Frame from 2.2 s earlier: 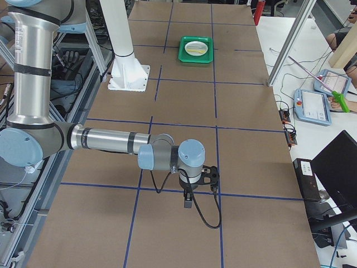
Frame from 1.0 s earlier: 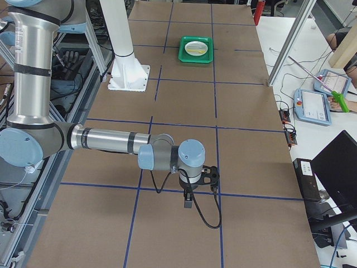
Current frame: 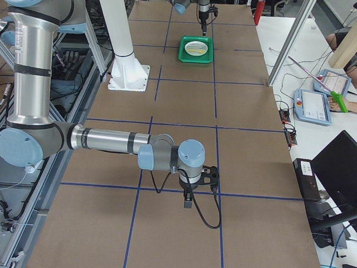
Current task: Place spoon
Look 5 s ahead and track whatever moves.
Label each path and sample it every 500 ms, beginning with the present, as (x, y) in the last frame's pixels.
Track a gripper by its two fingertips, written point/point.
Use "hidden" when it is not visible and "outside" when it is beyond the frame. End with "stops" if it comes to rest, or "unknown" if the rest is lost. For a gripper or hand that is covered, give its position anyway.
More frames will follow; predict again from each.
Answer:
robot's left gripper: (201, 32)/(202, 39) (198, 44)/(199, 49) (196, 50)/(196, 55) (196, 51)/(196, 55) (196, 52)/(196, 55) (196, 53)/(196, 54) (196, 50)/(196, 51) (197, 48)/(197, 48) (197, 53)/(197, 54) (195, 57)/(195, 58) (194, 59)/(194, 60)

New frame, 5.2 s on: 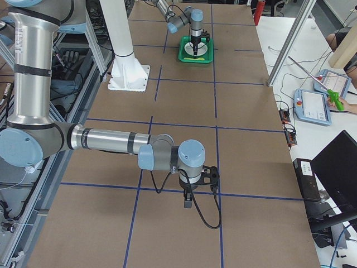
robot's left gripper: (194, 59)/(194, 61) (195, 55)/(195, 58) (203, 35)/(204, 40) (216, 12)/(215, 18) outside/(215, 0) outside outside/(191, 1) stops

